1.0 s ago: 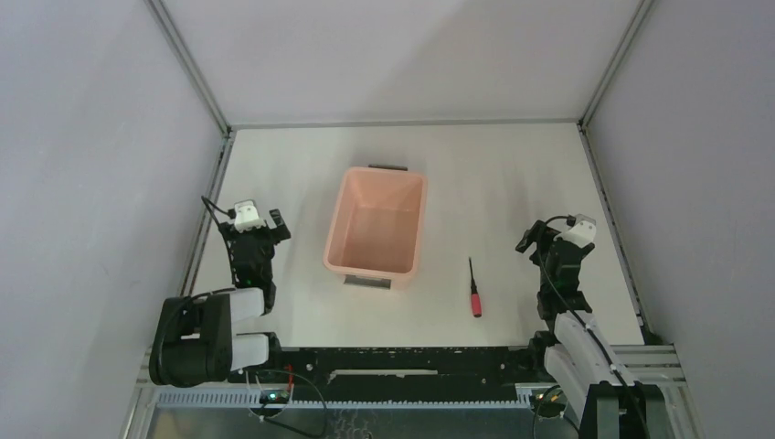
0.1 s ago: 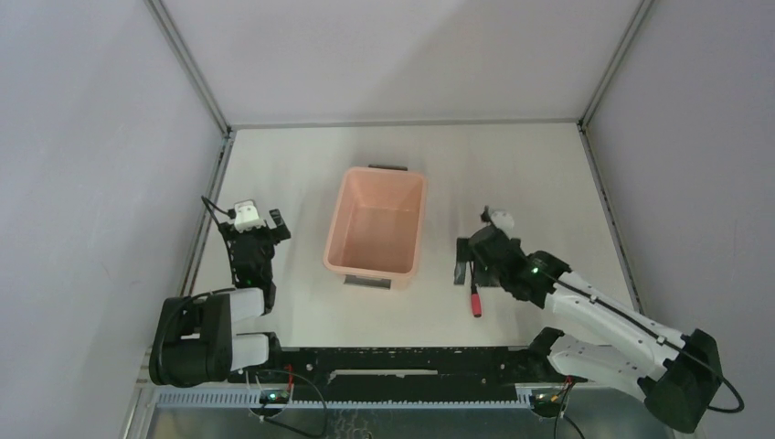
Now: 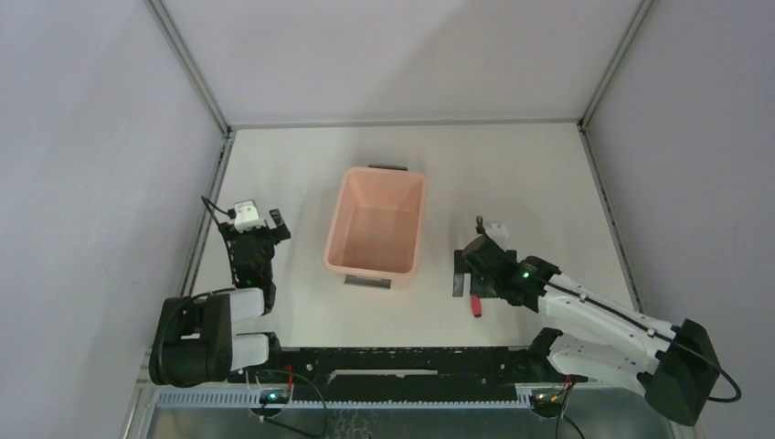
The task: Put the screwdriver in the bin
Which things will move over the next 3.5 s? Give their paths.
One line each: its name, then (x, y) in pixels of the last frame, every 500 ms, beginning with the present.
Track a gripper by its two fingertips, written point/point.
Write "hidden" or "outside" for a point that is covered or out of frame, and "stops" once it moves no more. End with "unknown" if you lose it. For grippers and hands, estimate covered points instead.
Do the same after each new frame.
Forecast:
red-handled screwdriver: (473, 289) (473, 289) (493, 223) (401, 185) (384, 210) (386, 240) (374, 242) (367, 240)
right gripper: (458, 296)/(494, 296) (472, 304)/(482, 304) (483, 237)/(496, 241) (393, 203)/(406, 203) (378, 227)/(391, 227) (382, 245)/(398, 246) (383, 211)/(419, 213) (487, 209)/(521, 218)

